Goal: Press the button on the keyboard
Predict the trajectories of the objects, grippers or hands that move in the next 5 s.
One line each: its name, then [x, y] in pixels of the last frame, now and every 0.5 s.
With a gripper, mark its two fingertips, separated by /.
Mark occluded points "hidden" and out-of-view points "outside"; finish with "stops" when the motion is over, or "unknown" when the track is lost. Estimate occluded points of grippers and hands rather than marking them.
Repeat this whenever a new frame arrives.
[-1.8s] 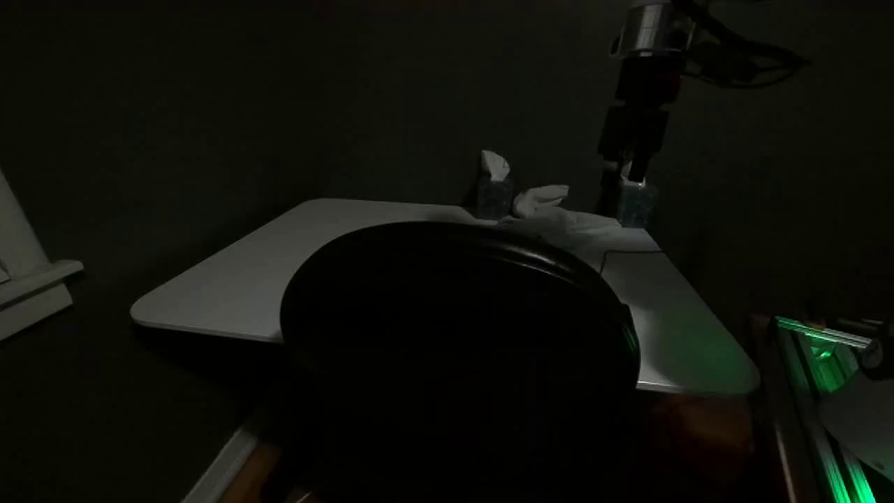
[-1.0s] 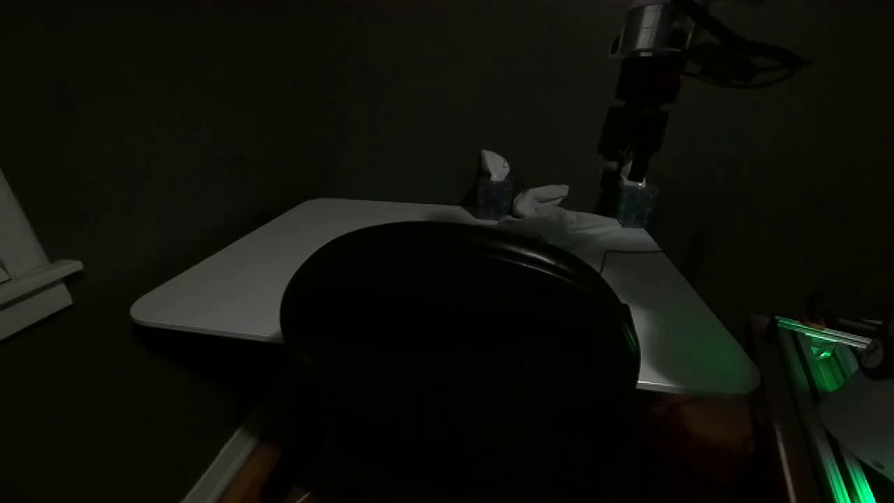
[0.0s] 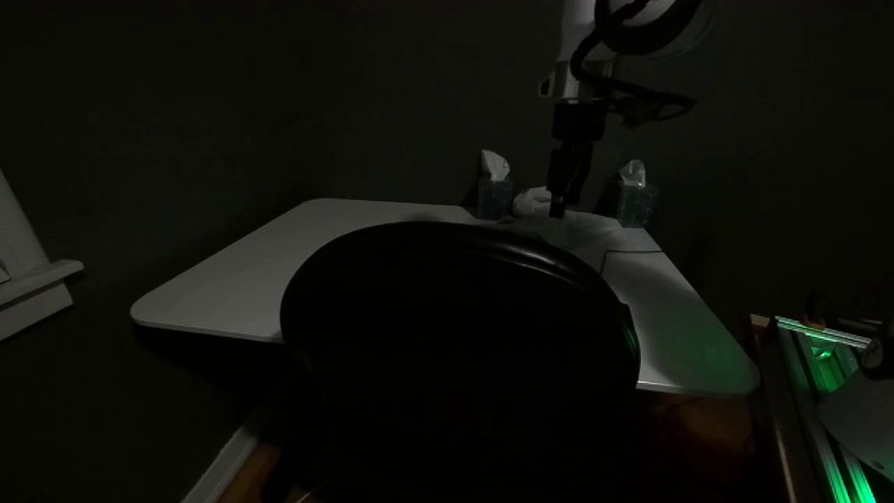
gripper: [572, 204]/[558, 217] [526, 223]/[516, 231] [494, 250]/[494, 250] [490, 254]/[490, 254] [480, 267]/[479, 267] [468, 277]/[467, 277] [466, 285]/[466, 285] [465, 289]/[464, 289] [462, 291]/[461, 291] [461, 290]/[461, 290] [452, 284]/[452, 284]

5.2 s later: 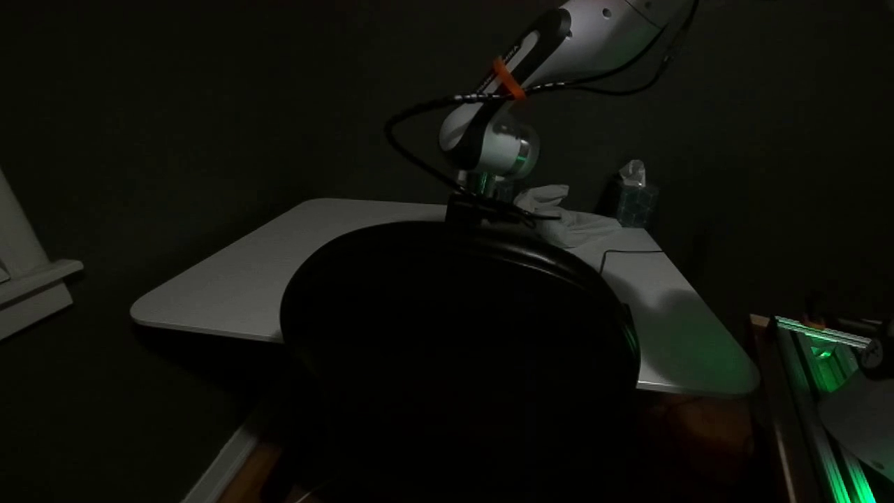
gripper: [451, 282]/[451, 282] [452, 286]/[451, 286] [452, 289]/[451, 289] [449, 286]/[449, 286] [442, 279]/[441, 279] [442, 283]/[442, 283] [444, 287]/[443, 287] [441, 285]/[441, 285] [430, 276]/[429, 276] [429, 279]/[429, 279] [432, 287]/[431, 287]

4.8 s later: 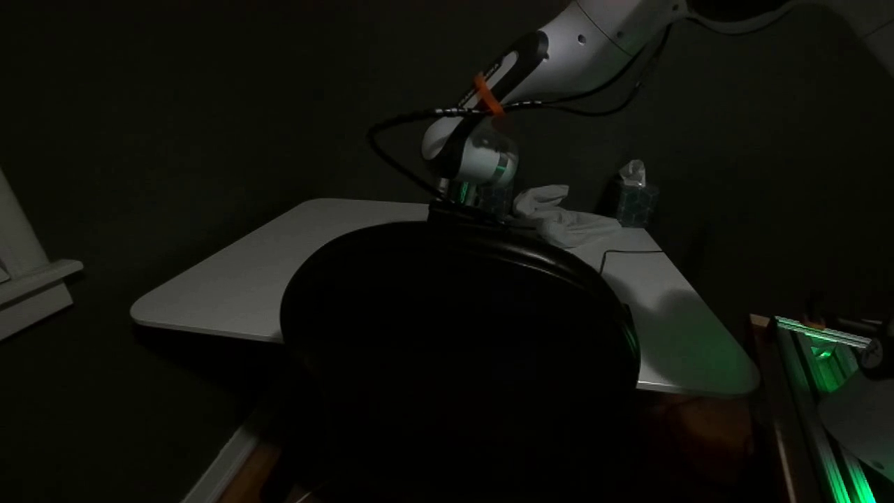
gripper: [431, 285]/[430, 285] [432, 287]/[431, 287] [433, 287]/[433, 287] [437, 286]/[436, 286] [428, 280]/[428, 280] [424, 279]/[424, 279] [427, 286]/[426, 286] [427, 287]/[426, 287] [425, 279]/[424, 279] [453, 278]/[452, 278] [524, 280]/[524, 280]

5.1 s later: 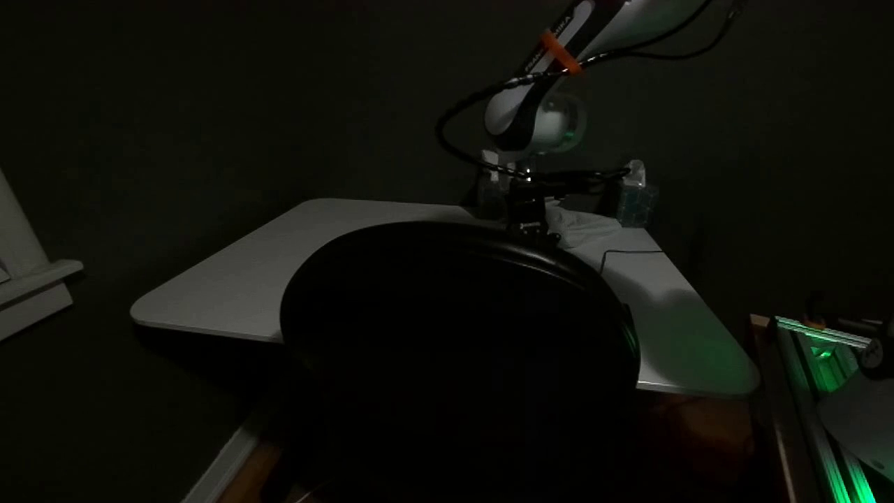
gripper: [535, 284]/[534, 284] [546, 296]/[546, 296] [541, 303]/[541, 303] [537, 311]/[536, 311] [538, 315]/[537, 315] [538, 314]/[537, 314] [538, 311]/[537, 311] [540, 312]/[540, 312] [540, 312]/[540, 312] [540, 312]/[540, 312] [533, 280]/[530, 281]

